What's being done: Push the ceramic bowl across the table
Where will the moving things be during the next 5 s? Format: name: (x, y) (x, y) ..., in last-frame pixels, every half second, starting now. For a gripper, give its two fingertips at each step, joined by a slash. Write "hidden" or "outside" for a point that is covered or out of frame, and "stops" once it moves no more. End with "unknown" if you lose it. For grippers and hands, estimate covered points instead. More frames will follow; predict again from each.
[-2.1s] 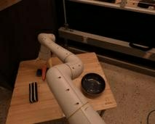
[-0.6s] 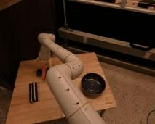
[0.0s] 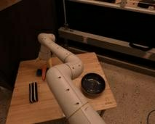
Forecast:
robot's right gripper: (49, 69)/(35, 65) (53, 68)/(39, 64) (59, 71)/(44, 66) (67, 68)/(53, 62) (77, 67)/(63, 60) (90, 69)/(77, 60) (95, 72)/(83, 61) (95, 72)/(83, 61) (96, 74)/(84, 62) (110, 73)/(100, 61) (119, 76)/(110, 63)

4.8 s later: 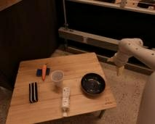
black ceramic bowl: (93, 85) (93, 85) (93, 85) (93, 85) (93, 85) (92, 85) (89, 85) (87, 86) (86, 88) (83, 89) (80, 91)
robot's right gripper: (116, 74)/(107, 61) (118, 79)/(109, 66) (115, 82)/(107, 69) (108, 84)/(100, 72) (104, 86)/(96, 74) (105, 86)/(97, 74) (100, 85)/(90, 74) (100, 86)/(91, 75) (97, 86)/(87, 75) (95, 88)/(85, 77) (93, 88)/(82, 77)

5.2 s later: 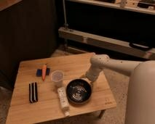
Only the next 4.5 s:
black ceramic bowl: (79, 91) (74, 95) (73, 95) (70, 95) (66, 96) (64, 96) (63, 97) (61, 97) (58, 99) (55, 100)
plastic bottle with white label: (64, 101) (57, 105) (57, 106) (55, 106) (53, 108) (51, 110) (50, 111) (49, 112) (46, 115) (45, 120)
clear plastic cup: (58, 78) (58, 78) (58, 78) (58, 78) (57, 78) (56, 78) (55, 78) (54, 78) (51, 79) (49, 79)
robot's right gripper: (91, 89)/(80, 79) (86, 91)/(74, 81) (85, 91)/(72, 81) (82, 90)/(68, 81) (77, 89)/(64, 81) (75, 89)/(61, 82) (74, 89)/(59, 82) (72, 90)/(58, 83) (68, 91)/(53, 85) (66, 91)/(50, 86)

